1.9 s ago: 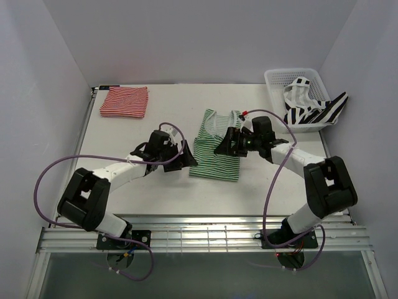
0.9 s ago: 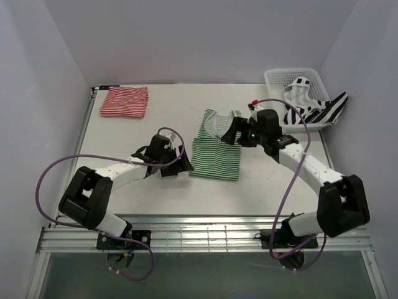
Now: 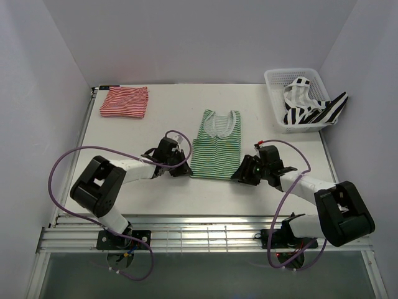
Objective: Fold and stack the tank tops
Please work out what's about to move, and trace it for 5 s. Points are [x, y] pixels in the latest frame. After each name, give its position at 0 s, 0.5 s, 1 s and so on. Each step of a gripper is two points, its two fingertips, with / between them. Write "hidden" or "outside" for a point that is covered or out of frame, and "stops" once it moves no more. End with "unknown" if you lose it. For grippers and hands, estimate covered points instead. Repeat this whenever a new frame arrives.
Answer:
green and white striped tank top: [217, 148] [215, 152] [218, 158] [221, 160] [223, 154] [224, 146] [224, 144] stops
robot's left gripper: [192, 173]/[192, 173] [192, 174]/[192, 174] [194, 161]/[194, 161] [194, 151]/[194, 151] [198, 137]/[198, 137] [201, 127]/[201, 127] [199, 127]/[206, 124] [201, 124]/[216, 119] [207, 140]/[223, 135] [204, 138]/[220, 134] [198, 139]/[214, 135]
robot's right gripper: [232, 177]/[238, 180] [238, 181]/[238, 181] [242, 164]/[242, 164] [245, 152]/[245, 152] [246, 136]/[246, 136] [245, 127]/[245, 127] [243, 125]/[249, 129] [236, 118]/[247, 124] [230, 126]/[240, 134] [231, 123]/[242, 131] [241, 131]/[254, 136]

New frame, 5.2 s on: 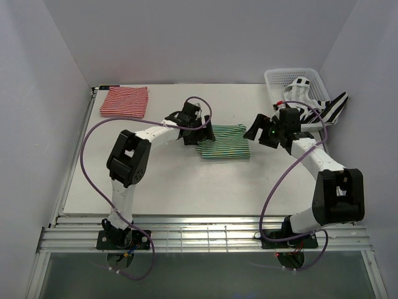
green and white striped tank top: [224, 142] [228, 142] [237, 140] [229, 142] [194, 132] [164, 109] [147, 93] [148, 87] [144, 87] [139, 91] [132, 97]
robot's left gripper: [198, 144]/[215, 140] [207, 146]/[219, 142] [220, 141]/[223, 141] [213, 140]/[213, 140] [176, 124]/[176, 124] [151, 94]/[151, 94] [137, 79]/[137, 79] [139, 76]/[139, 76] [135, 76]/[135, 76] [128, 80]/[128, 80] [118, 87]/[118, 87]
robot's right gripper: [244, 136]/[259, 141] [248, 141]/[263, 146] [253, 146]/[269, 152] [259, 147]/[276, 152] [263, 149]/[281, 152] [266, 150]/[285, 154] [267, 151]/[285, 155] [266, 151]/[285, 155] [266, 151]/[284, 155] [267, 154]/[285, 158] [269, 155]/[288, 159]

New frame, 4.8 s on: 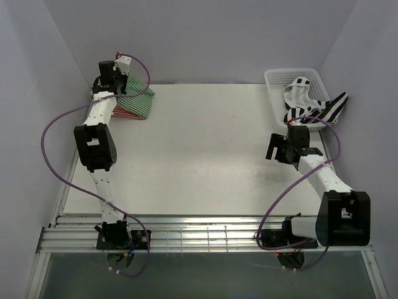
green and white striped tank top: [134, 96] [128, 100] [126, 100] stops
black and white striped tank top: [310, 105] [310, 105] [309, 105] [309, 105] [308, 105] [284, 91] [253, 74] [222, 140] [215, 162] [215, 162] [211, 157]
robot's left gripper: [121, 86]/[121, 86] [100, 88]/[114, 91] [94, 86]/[112, 85] [120, 99]/[136, 93] [134, 122]/[150, 115] [129, 116]/[145, 109] [129, 110]/[145, 103] [135, 138]/[148, 126] [157, 169]/[171, 158] [172, 159]/[172, 159] [167, 129]/[167, 129]
robot's right gripper: [268, 155]/[287, 159] [272, 147]/[292, 151] [281, 121]/[303, 125] [295, 89]/[315, 94] [291, 110]/[309, 110] [301, 101]/[301, 101] [286, 42]/[287, 41] [254, 142]/[268, 144] [246, 174]/[263, 177] [242, 180]/[257, 184] [249, 142]/[250, 142]

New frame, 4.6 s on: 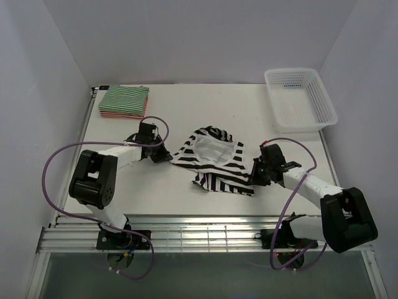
black and white striped tank top: [215, 162] [210, 156] [206, 150] [202, 144] [198, 137] [194, 131] [194, 131] [193, 126] [193, 122] [193, 119] [198, 101]
robot's left gripper: [172, 158]/[172, 158] [161, 114]/[161, 114] [121, 83]/[121, 83] [153, 123]/[168, 115] [142, 143]/[157, 132] [138, 171]/[152, 158] [149, 159]/[155, 153] [155, 154]/[155, 154] [127, 73]/[127, 73] [138, 45]/[138, 45] [140, 39]/[140, 39]
robot's right gripper: [248, 182]/[249, 182] [256, 125]/[256, 125] [287, 102]/[287, 102] [243, 114]/[256, 116] [238, 138]/[255, 138] [235, 160]/[253, 162] [230, 164]/[246, 165] [235, 157]/[236, 157] [265, 94]/[265, 94] [260, 75]/[260, 75] [267, 54]/[267, 54]

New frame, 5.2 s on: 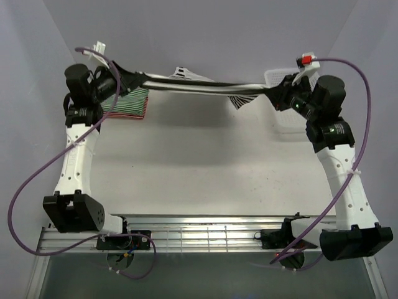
black and white striped tank top: [203, 87] [204, 145] [207, 160] [207, 160] [198, 160] [184, 166] [179, 168] [179, 168] [179, 168] [179, 168] [183, 167]
robot's left gripper: [146, 77]/[146, 77] [159, 172]/[162, 168] [155, 149]/[167, 142] [176, 149]/[190, 141] [162, 154]/[175, 143] [146, 171]/[161, 158] [158, 163]/[173, 152] [158, 168]/[172, 156] [158, 167]/[172, 155] [158, 167]/[171, 154] [157, 167]/[169, 153]
robot's right gripper: [266, 89]/[266, 89] [258, 168]/[260, 168] [249, 159]/[267, 160] [228, 165]/[245, 165] [217, 156]/[234, 153] [204, 136]/[219, 128] [206, 171]/[220, 160] [228, 180]/[245, 172] [228, 170]/[246, 164] [209, 171]/[226, 162] [240, 178]/[259, 174]

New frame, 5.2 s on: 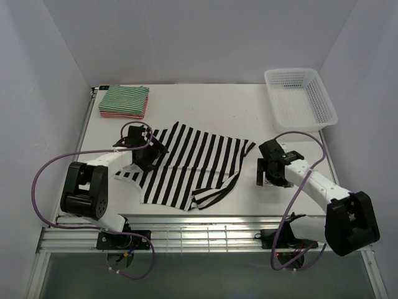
black and white striped tank top: [185, 166] [183, 166] [183, 165] [186, 155] [188, 146] [188, 146] [188, 146] [188, 146] [189, 146] [199, 159] [208, 163]
robot's left gripper: [155, 167]/[167, 152] [154, 162]/[167, 149] [161, 150]/[174, 138] [162, 135]/[175, 123] [157, 131]/[171, 120] [136, 169]/[150, 155] [150, 193]/[162, 181] [158, 188]/[161, 185] [161, 186]/[161, 186] [157, 192]/[157, 192] [158, 181]/[158, 181]
robot's right gripper: [263, 185]/[284, 186] [226, 160]/[244, 159] [223, 149]/[241, 148] [221, 126]/[237, 125] [225, 120]/[240, 114] [224, 178]/[241, 171] [217, 189]/[235, 181] [214, 183]/[227, 178] [225, 184]/[225, 183] [243, 206]/[244, 206] [249, 219]/[250, 219]

